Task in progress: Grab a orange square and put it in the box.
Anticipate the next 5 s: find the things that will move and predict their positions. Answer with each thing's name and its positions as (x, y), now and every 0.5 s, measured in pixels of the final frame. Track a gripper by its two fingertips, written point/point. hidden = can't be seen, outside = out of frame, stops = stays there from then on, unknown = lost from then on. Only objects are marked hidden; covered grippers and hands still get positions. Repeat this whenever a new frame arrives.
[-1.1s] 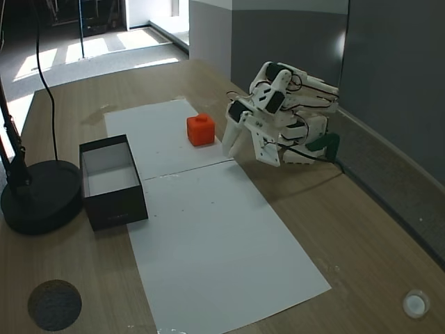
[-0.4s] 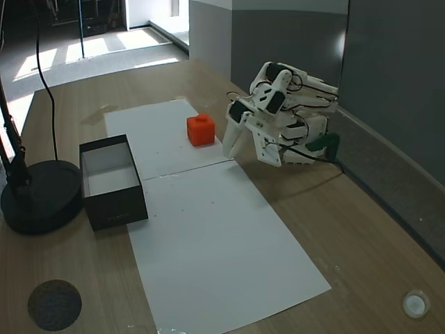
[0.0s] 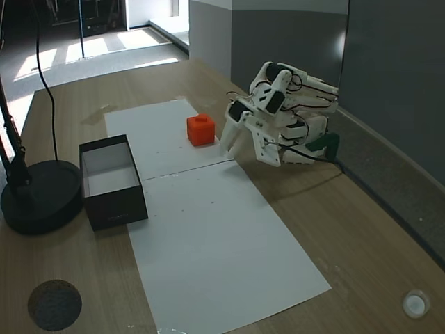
orange cube: (201, 130) (201, 130) (201, 130) (201, 130) (201, 130) (201, 130) (165, 108) (131, 102) (114, 156) (116, 182) (116, 182)
white robot gripper: (222, 154)/(229, 157) (191, 108)/(216, 126) (178, 92)/(210, 110) (171, 104)/(211, 110) (178, 125)/(211, 130) (188, 131)/(211, 132) (153, 107)/(178, 115) (120, 101)/(146, 112) (100, 151)/(128, 152) (116, 123)/(146, 124) (190, 46)/(194, 50)

